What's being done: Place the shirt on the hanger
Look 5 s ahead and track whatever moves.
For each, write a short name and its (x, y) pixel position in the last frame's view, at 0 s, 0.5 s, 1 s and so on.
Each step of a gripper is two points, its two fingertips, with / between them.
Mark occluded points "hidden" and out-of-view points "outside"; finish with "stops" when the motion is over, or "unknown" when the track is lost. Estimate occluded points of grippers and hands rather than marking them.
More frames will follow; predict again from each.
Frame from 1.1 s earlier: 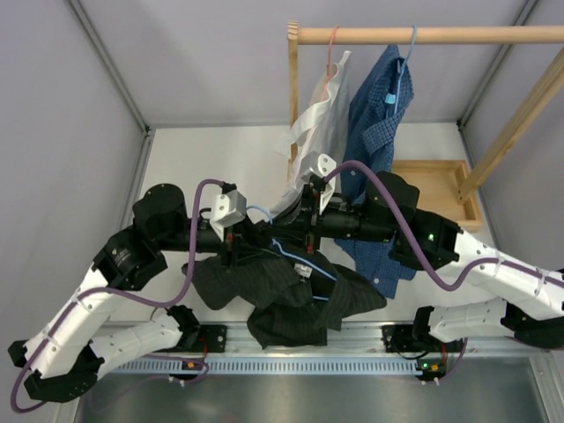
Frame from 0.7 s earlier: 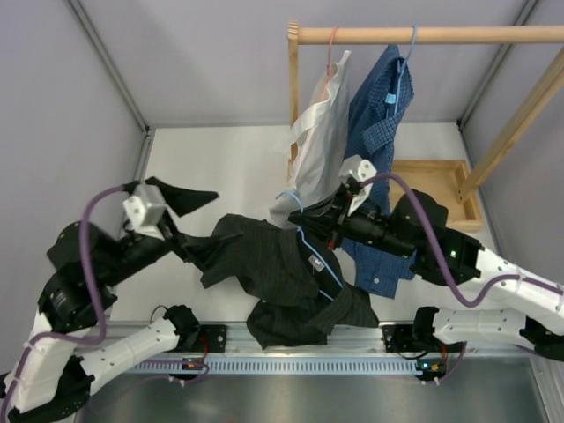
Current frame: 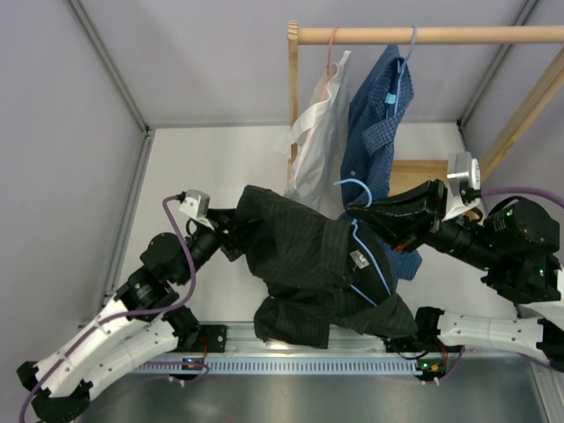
dark pinstriped shirt: (319, 269) (310, 263) (308, 259) (344, 264) (347, 293) (348, 300) (349, 301) (344, 301) (344, 298) (384, 271) (457, 244)
light blue hanger: (358, 250) (354, 241) (344, 233) (364, 198) (363, 242) (364, 252) (362, 252) (353, 254) (356, 248) (433, 222) (551, 192)
robot's left gripper: (243, 209)/(262, 218) (222, 200)/(222, 200) (209, 206)/(217, 202) (136, 141)/(161, 164) (328, 189)/(325, 231) (338, 219)/(324, 250) (328, 247)/(328, 247) (320, 247)/(320, 248) (323, 239)/(322, 242) (256, 159)/(279, 198) (161, 174)/(200, 184)
robot's right gripper: (348, 208)/(348, 208) (370, 213)/(370, 213) (357, 206)/(357, 206) (362, 161)/(362, 161) (369, 217)/(369, 217) (354, 228)/(354, 228) (362, 247)/(370, 209) (403, 294)/(406, 259) (382, 270)/(382, 270) (453, 252)/(453, 252) outside

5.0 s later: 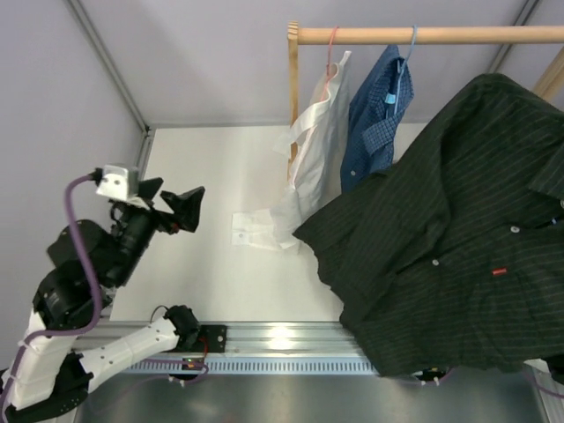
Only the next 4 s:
dark pinstriped shirt: (463, 242) (471, 255) (426, 259) (424, 218) (432, 185) (437, 186) (442, 187) stops
light blue hanger: (561, 189) (559, 176) (460, 151) (488, 96) (502, 62) (501, 70) (501, 78) stops
robot's left gripper: (164, 177)/(203, 186) (171, 195)/(210, 201) (155, 199)/(195, 196) (124, 203)/(157, 186) (139, 200)/(172, 186) (146, 198)/(179, 186) (132, 194)/(167, 180) (142, 225)/(178, 217) (142, 232)/(178, 225)
robot's right gripper: outside (545, 218)/(545, 218) (451, 186)/(451, 186) (475, 143)/(475, 143) (490, 105)/(490, 105) (491, 121)/(491, 121) (482, 134)/(531, 140) (432, 225)/(473, 225) (430, 236)/(470, 236)

